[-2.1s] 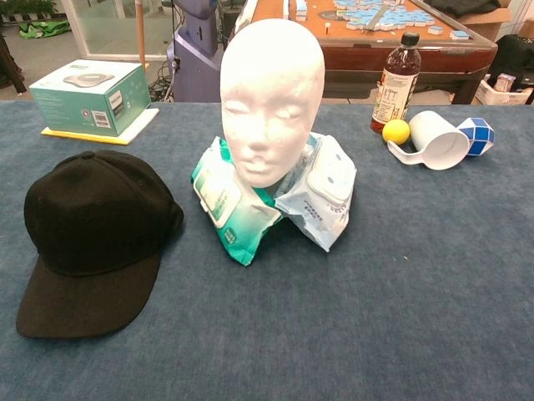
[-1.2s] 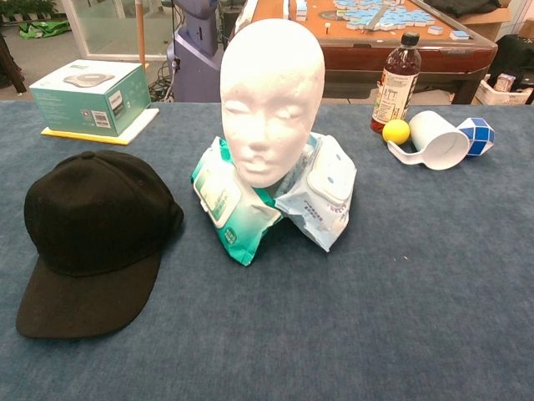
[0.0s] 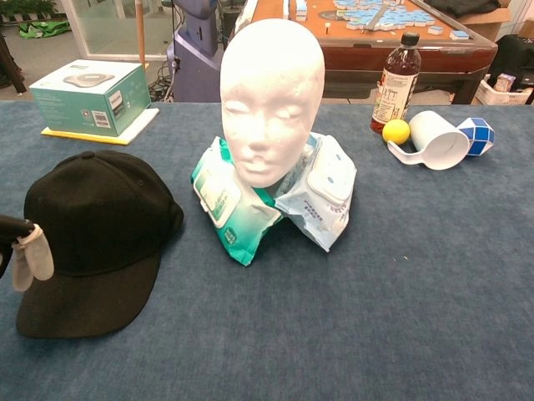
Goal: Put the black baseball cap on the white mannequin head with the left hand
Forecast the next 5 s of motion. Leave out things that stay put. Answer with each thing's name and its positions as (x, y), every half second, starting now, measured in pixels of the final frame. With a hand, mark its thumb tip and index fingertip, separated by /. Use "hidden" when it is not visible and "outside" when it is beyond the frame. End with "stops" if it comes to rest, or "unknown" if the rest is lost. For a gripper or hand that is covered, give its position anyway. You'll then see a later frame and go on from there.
black baseball cap: (96, 241) (96, 241) (95, 235) (89, 201) (84, 192) (92, 198) (93, 199) (93, 199) (93, 199) (92, 197) (88, 183)
five-fingered robot hand: (0, 269)/(46, 277) (41, 253)/(82, 275) (61, 235)/(97, 251) (43, 197)/(80, 205) (24, 205)/(62, 202) (34, 267)/(69, 210) (45, 286)/(83, 221) (57, 293)/(92, 230) (67, 296)/(99, 234) (72, 289)/(99, 230) (70, 265)/(88, 209)

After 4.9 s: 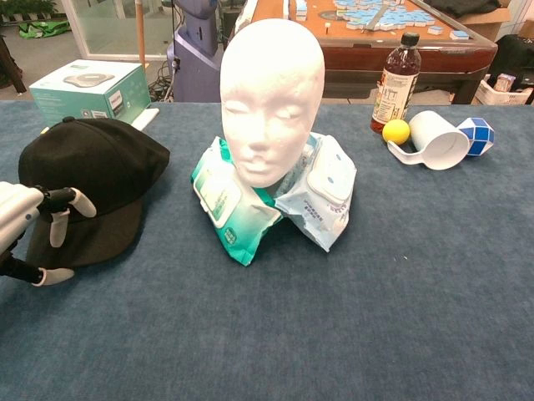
black baseball cap: (88, 187) (84, 159) (84, 153) (83, 153) (74, 124) (63, 57) (106, 4) (224, 13) (283, 44) (277, 72) (259, 85)
five-fingered robot hand: (72, 272)/(93, 215) (61, 215)/(61, 170) (56, 195)/(43, 163) (52, 184)/(38, 165) (33, 142)/(24, 132) (5, 81)/(0, 69) outside (158, 13)/(149, 12) (211, 79)/(203, 72) (195, 103)/(189, 96) (164, 122)/(172, 97)

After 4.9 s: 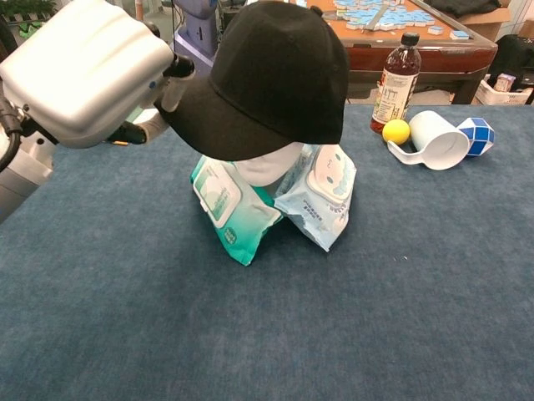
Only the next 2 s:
five-fingered robot hand: (173, 114)/(168, 109) (130, 154)/(189, 52) (78, 152)/(129, 43) outside outside

